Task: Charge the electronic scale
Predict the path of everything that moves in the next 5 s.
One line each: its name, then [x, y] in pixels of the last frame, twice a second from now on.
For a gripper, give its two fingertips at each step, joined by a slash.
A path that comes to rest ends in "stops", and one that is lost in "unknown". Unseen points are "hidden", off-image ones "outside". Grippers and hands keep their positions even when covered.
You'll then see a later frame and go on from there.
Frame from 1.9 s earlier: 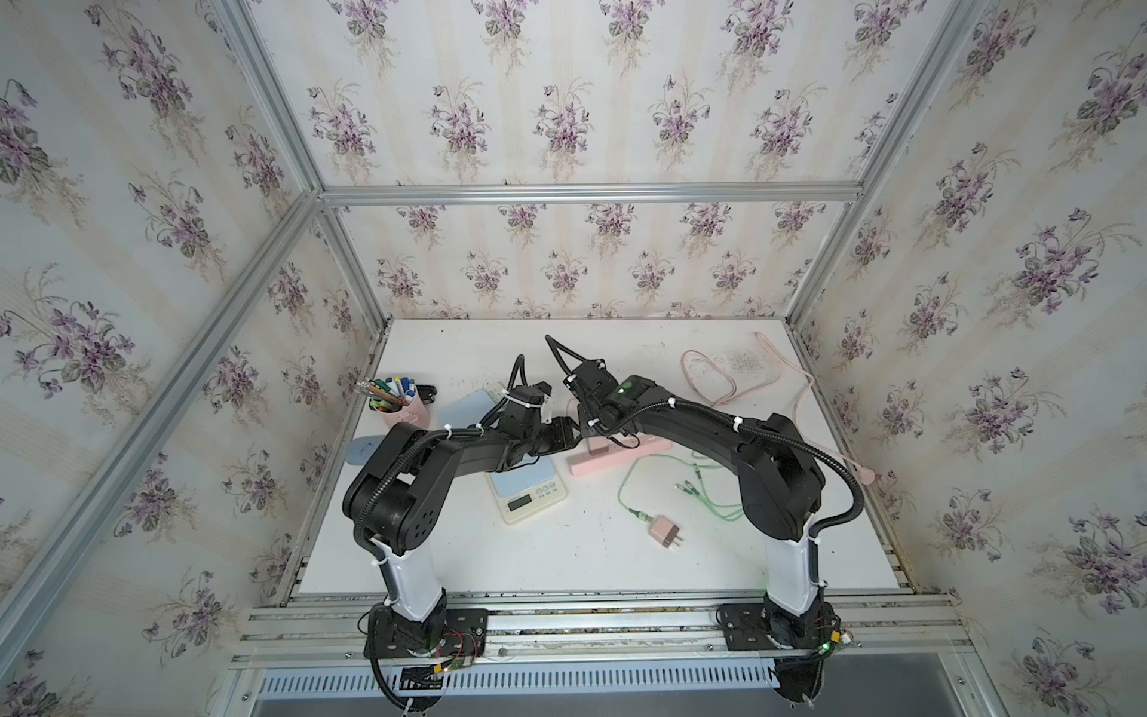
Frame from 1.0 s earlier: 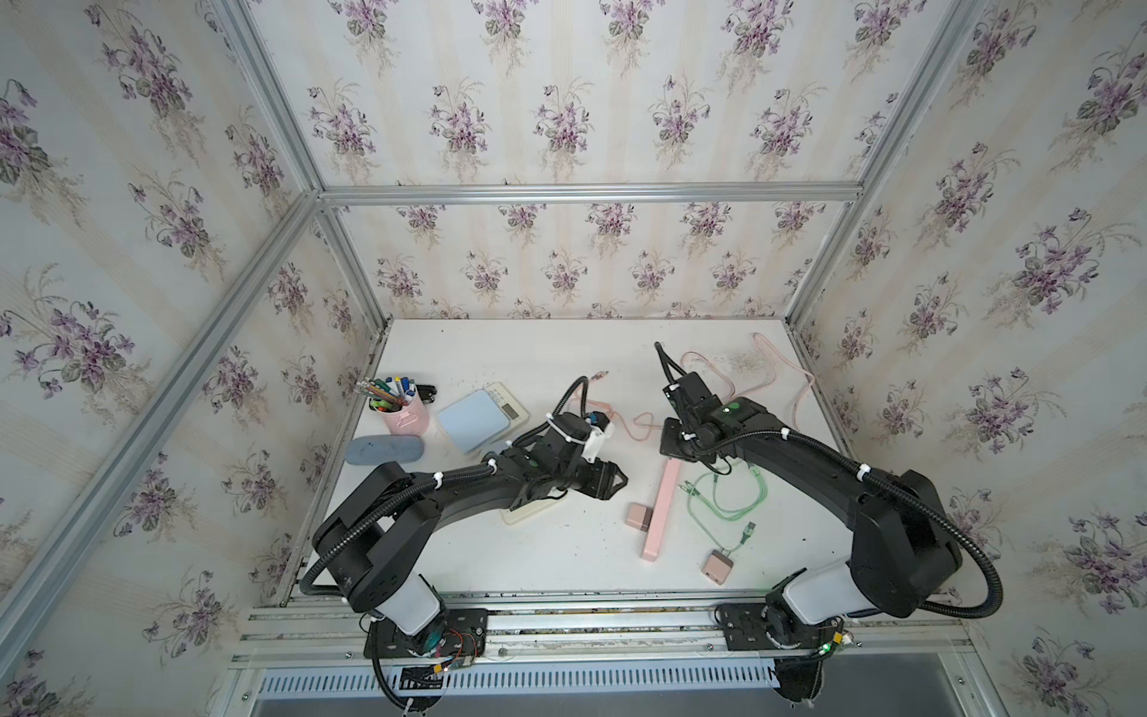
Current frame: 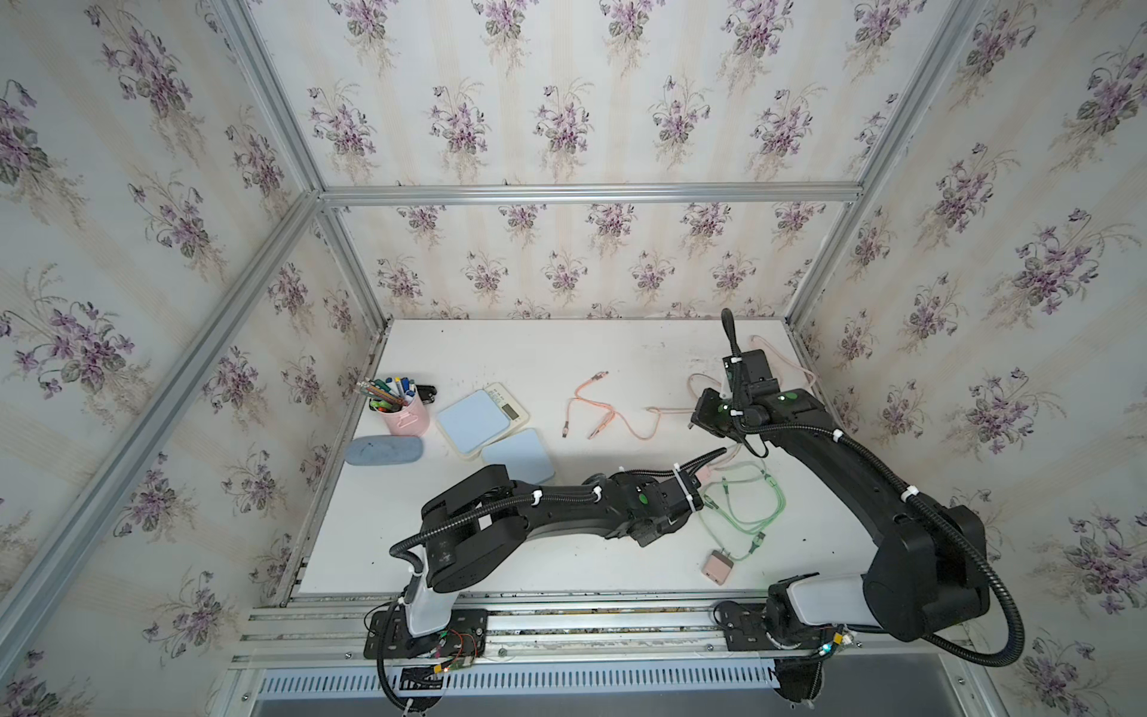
pink power strip: [685, 486] [650, 454] [636, 441] stops
robot's left gripper: [641, 503]/[645, 511] [616, 444]/[618, 454] [617, 454]/[623, 484] [598, 426]/[624, 448] [622, 408]/[632, 415] [625, 407]/[626, 408] [619, 406]/[620, 407] [610, 415]/[611, 416] [606, 415]/[609, 419] [598, 413]/[614, 429] [616, 418]/[618, 421]
robot's right gripper: [696, 417]/[697, 418] [685, 407]/[687, 408] [654, 428]/[655, 428] [645, 392]/[646, 392] [627, 390]/[628, 390] [625, 394]/[626, 394] [627, 384]/[639, 384] [614, 382]/[629, 393] [616, 399]/[618, 400] stops

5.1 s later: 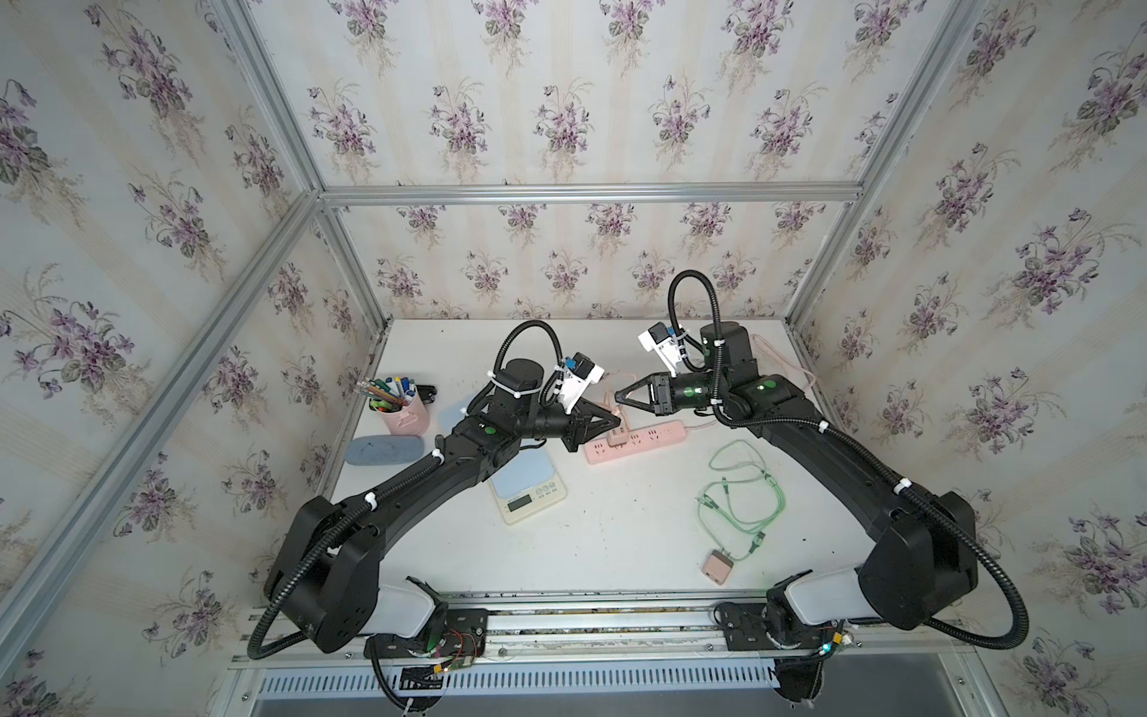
robot's left gripper: [617, 419]/[618, 420] [613, 418]/[616, 421] [613, 423]/[615, 427] [590, 423]/[611, 441] [592, 437]/[609, 446] [591, 441]/[608, 449] [588, 442]/[606, 450] [586, 445]/[604, 453] [588, 444]/[606, 451] [588, 445]/[606, 452] [574, 423]/[596, 432]
robot's right gripper: [618, 396]/[618, 396] [617, 406]/[625, 406] [612, 414]/[612, 414] [624, 397]/[626, 397] [613, 408]/[614, 408] [615, 413]/[617, 413] [620, 419]/[622, 419] [622, 419]/[624, 419] [625, 421]/[627, 421] [623, 431]/[625, 430] [608, 412]/[630, 408]

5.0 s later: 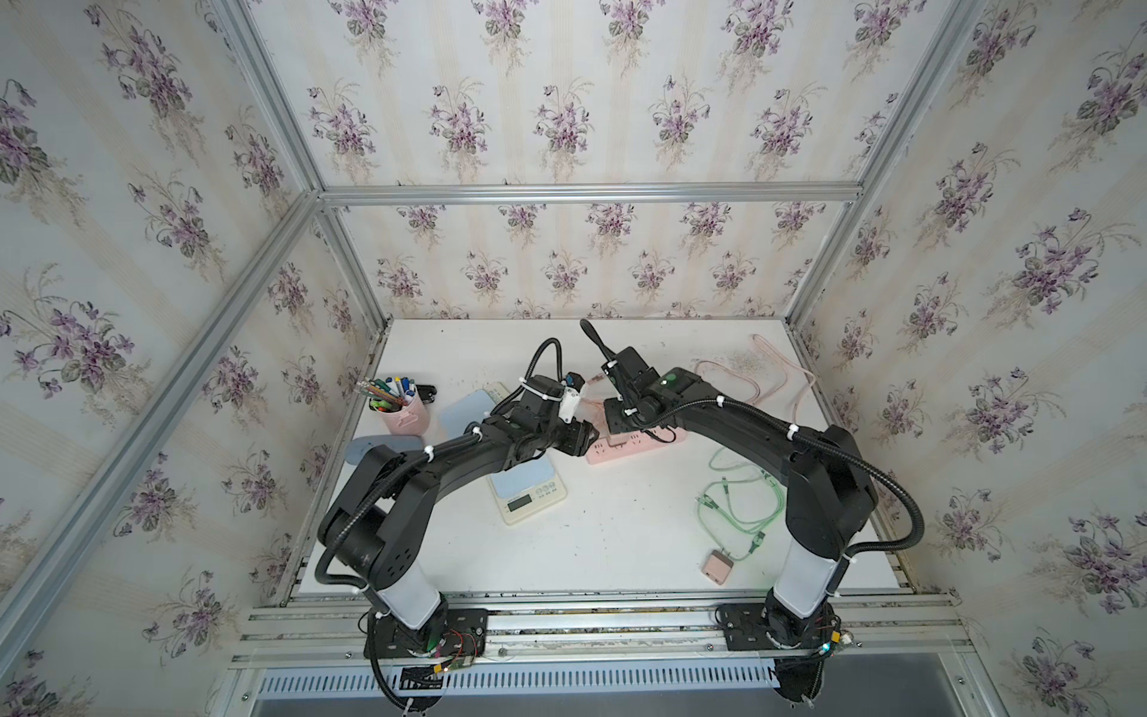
pink charging cable: [593, 407] [593, 407] [593, 407] [593, 407] [593, 407] [570, 418] [576, 442] [581, 449] stops
robot's left gripper: [576, 427]/[598, 435] [550, 393]/[570, 398] [560, 420]/[577, 426] [561, 428]/[569, 431] [557, 418]/[560, 420] [547, 416]/[550, 417] [560, 430]/[562, 432] [562, 437]/[564, 439] [565, 438]/[567, 440] [550, 419]/[562, 429] [552, 388]/[564, 398]
robot's right gripper: [610, 419]/[631, 416] [614, 387]/[639, 384] [622, 388]/[645, 387] [624, 389]/[644, 388] [631, 384]/[650, 383] [590, 403]/[612, 379] [570, 431]/[580, 398] [573, 435]/[577, 404] [571, 431]/[571, 413] [575, 423]/[575, 422] [587, 420]/[587, 419]

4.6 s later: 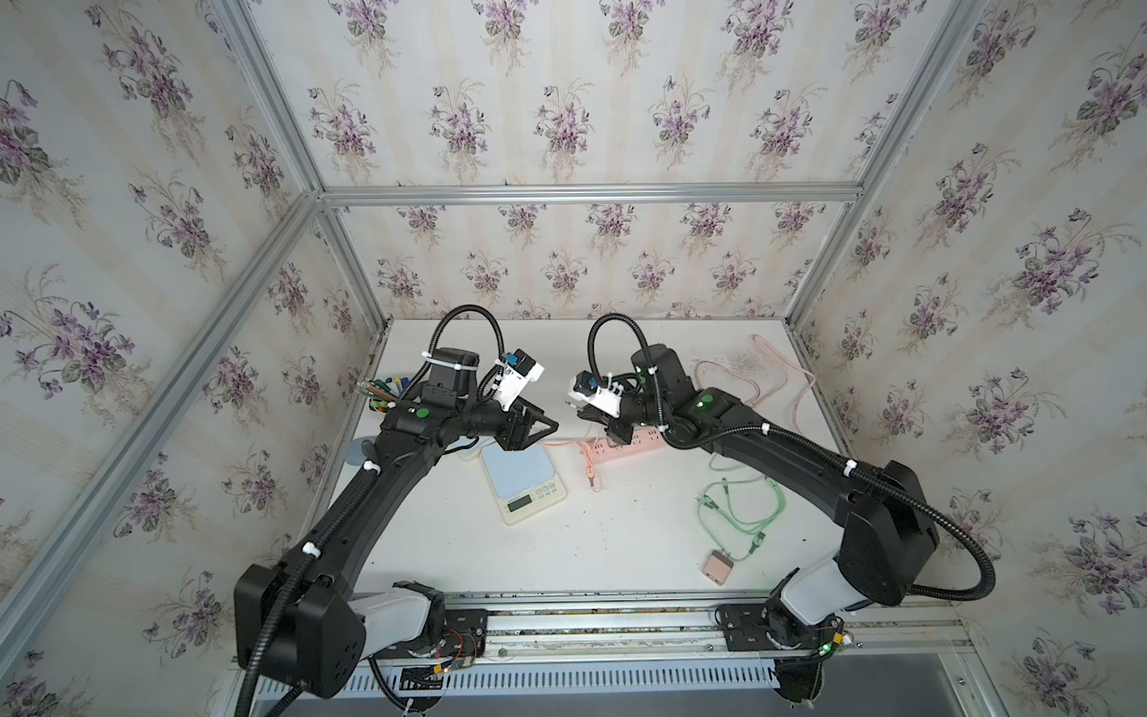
pink charging cable: [584, 454] [583, 452] [581, 450] [584, 454] [582, 455] [577, 454] [577, 448] [576, 451] [572, 462] [567, 470] [571, 473]
robot's left gripper: [544, 414]/[557, 426] [556, 388]/[569, 392] [578, 389]/[589, 385] [580, 392]/[587, 389] [583, 392]/[584, 391] [586, 398]/[588, 398] [584, 397]/[585, 396] [562, 386]/[579, 380] [467, 418]/[494, 407] [455, 446]/[482, 434] [493, 425]/[517, 416]
robot's right gripper: [580, 414]/[581, 413] [594, 412]/[595, 411] [595, 402]/[595, 401] [592, 406]/[592, 405] [590, 419]/[601, 403] [585, 408]/[592, 396] [583, 407]/[584, 405] [580, 401]/[581, 400] [545, 410]/[546, 409] [524, 440]/[525, 439] [525, 469]/[526, 468]

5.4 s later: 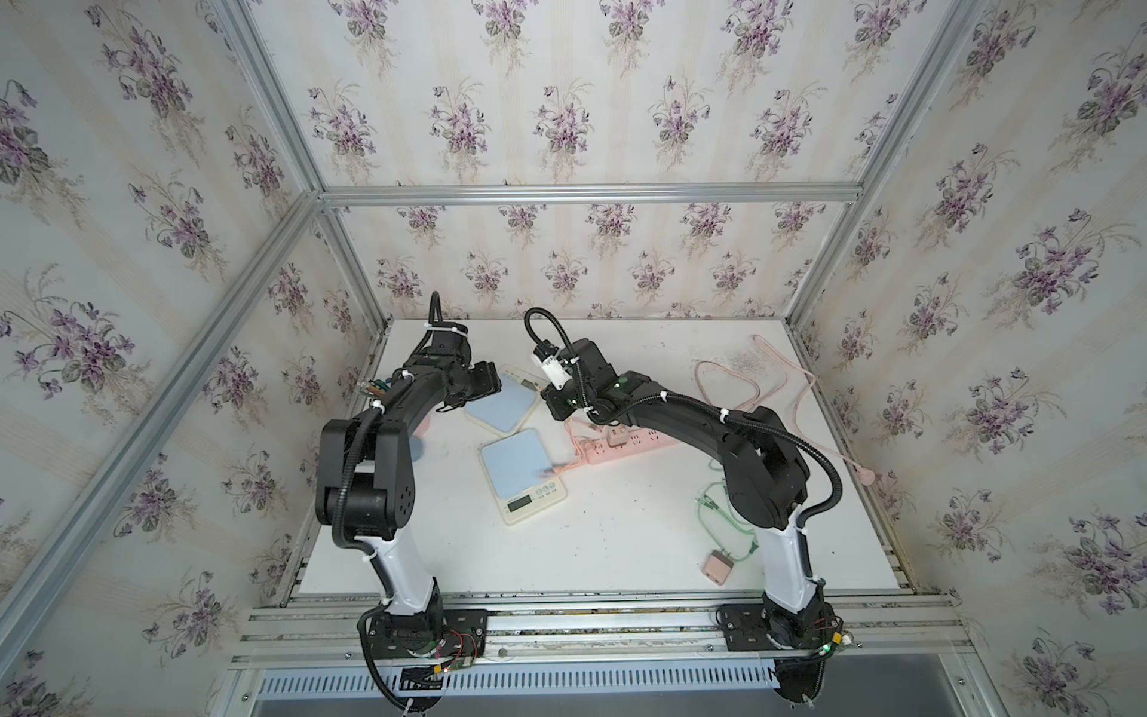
pink charging cable: [568, 450] [557, 445] [557, 459] [559, 421] [557, 425] [557, 464] [559, 433] [562, 435] [551, 449] stops
blue-topped electronic scale: [505, 402] [505, 403] [513, 398] [522, 393] [518, 400] [529, 402] [540, 407] [537, 407] [517, 409] stops
robot's left gripper: [474, 392]/[500, 383] [486, 388]/[509, 379] [534, 374]/[556, 369] [488, 390]/[513, 380] [492, 420]/[515, 408] [507, 379]/[527, 368] [491, 396]/[513, 385] [508, 428]/[530, 416] [497, 388]/[517, 376] [484, 402]/[505, 390] [484, 420]/[505, 407]
robot's right gripper: [542, 395]/[543, 394] [544, 404]/[545, 404] [536, 428]/[537, 427] [546, 372]/[547, 371] [545, 395]/[545, 394] [530, 428]/[530, 428] [561, 382]/[561, 381] [572, 410]/[572, 409] [553, 427]/[553, 426] [555, 434]/[555, 433] [544, 448]/[544, 447]

